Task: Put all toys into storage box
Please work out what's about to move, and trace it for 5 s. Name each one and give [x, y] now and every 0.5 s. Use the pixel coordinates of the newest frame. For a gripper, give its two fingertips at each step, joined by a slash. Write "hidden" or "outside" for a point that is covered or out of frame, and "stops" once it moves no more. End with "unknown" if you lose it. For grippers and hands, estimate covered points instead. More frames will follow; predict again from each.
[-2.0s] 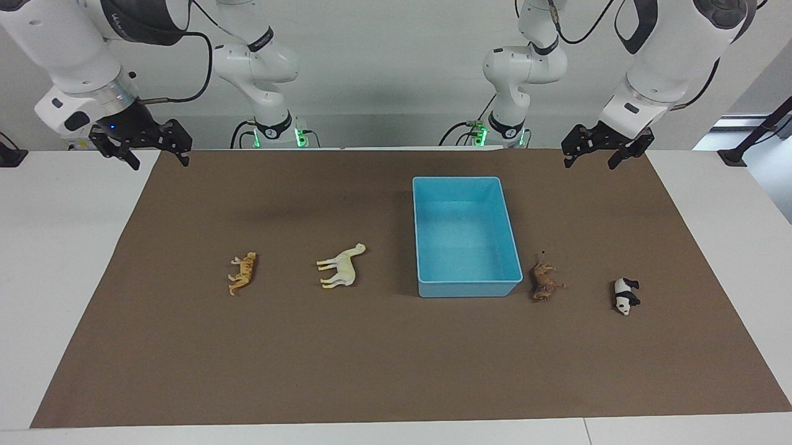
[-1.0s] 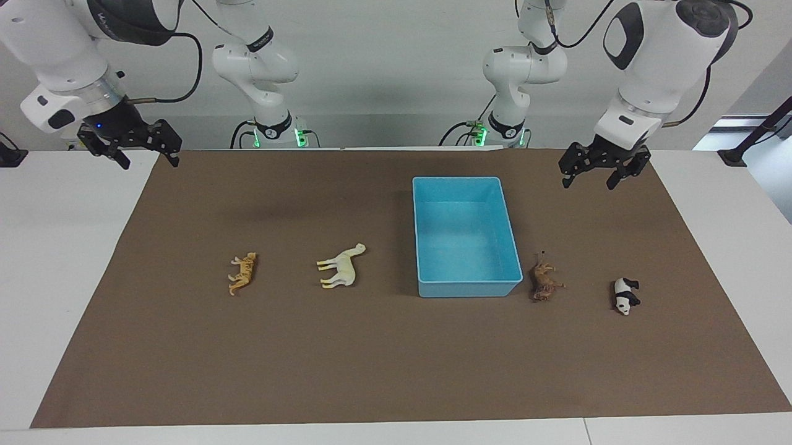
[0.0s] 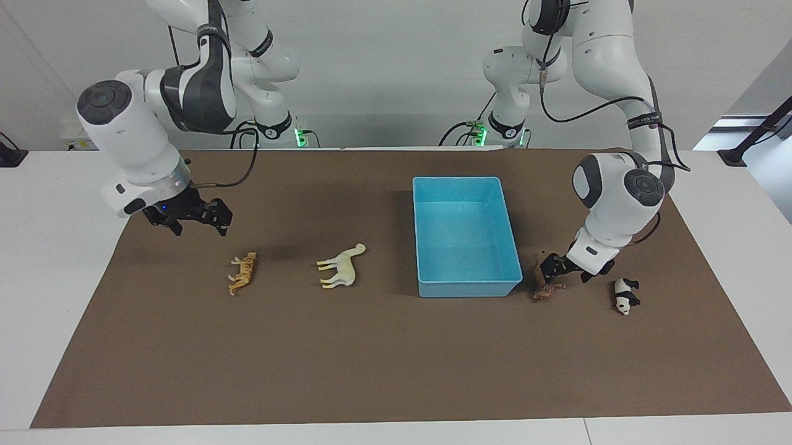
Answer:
orange toy tiger: [243, 272] [243, 272] [242, 274] [240, 274] [238, 274] [235, 269] [265, 241] [402, 214] [461, 227] [470, 262] [470, 262]
brown toy lion: [544, 281] [544, 281] [547, 281] [561, 269] [496, 242] [445, 238] [436, 244] stops
robot's left gripper: [549, 281]/[584, 280] [537, 282]/[570, 281] [538, 283]/[560, 283] [555, 271]/[577, 270] [489, 236]/[512, 233] [461, 227]/[496, 224] [592, 250]/[629, 250] [623, 262]/[660, 261] [618, 291]/[654, 290] [613, 295]/[643, 294] [618, 283]/[638, 283]
robot's right gripper: [180, 231]/[222, 232] [204, 265]/[243, 265] [215, 281]/[252, 281] [223, 280]/[257, 280] [232, 279]/[253, 279] [239, 277]/[249, 277] [255, 245]/[267, 246] [423, 215]/[436, 214] [463, 240]/[475, 240] [428, 223]/[465, 231] [343, 254]/[383, 260]

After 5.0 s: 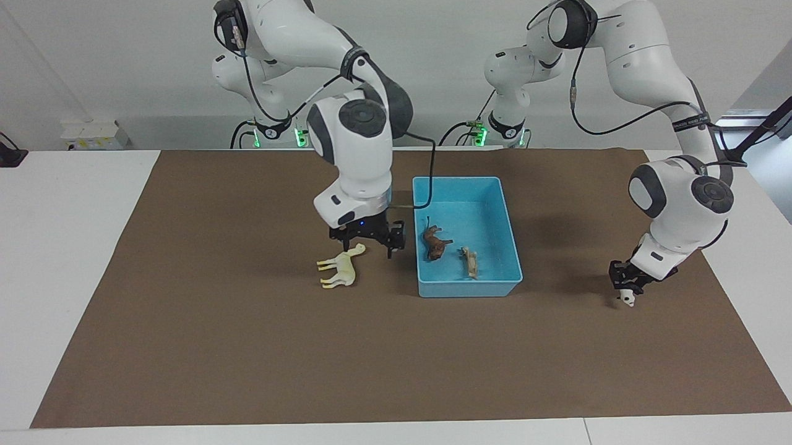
orange toy tiger: [470, 262] [470, 262] [470, 262] [480, 266] [490, 271] stops
cream toy llama: [342, 267] [342, 267] [343, 268] [347, 259] [351, 250] [430, 227] [471, 257] [457, 259] stops
toy panda: [627, 287] [535, 238] [464, 226] [473, 227] [482, 229] stops
robot's left gripper: [619, 286]/[639, 285] [533, 235]/[549, 232] [453, 224]/[468, 220] [472, 228]/[505, 218] [544, 203]/[580, 197] [561, 181]/[600, 177] [570, 171]/[610, 168] stops
robot's right gripper: [349, 249]/[389, 255] [317, 284]/[353, 281] [326, 284]/[360, 279] [336, 283]/[353, 280] [345, 261]/[363, 261] [451, 229]/[471, 229] [458, 226]/[491, 229] [400, 216]/[439, 225] [240, 256]/[286, 257] [158, 236]/[206, 231] [159, 201]/[203, 195]

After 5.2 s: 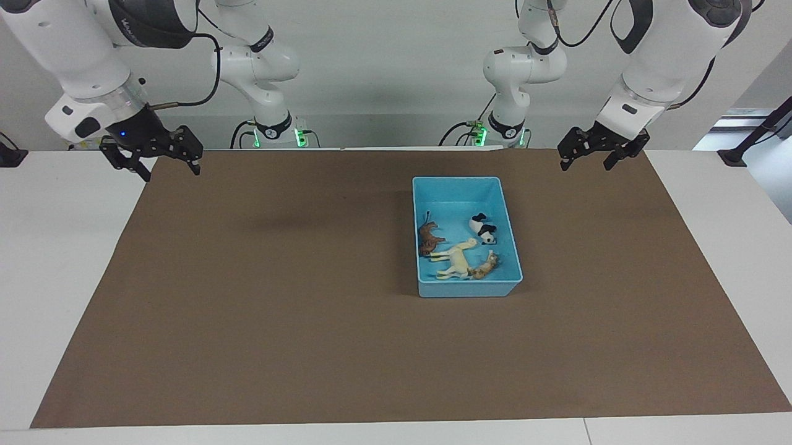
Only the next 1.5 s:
robot's right gripper: [150, 180]/[196, 174] [146, 166]/[191, 161] [137, 169]/[184, 166] [136, 161]/[183, 158]

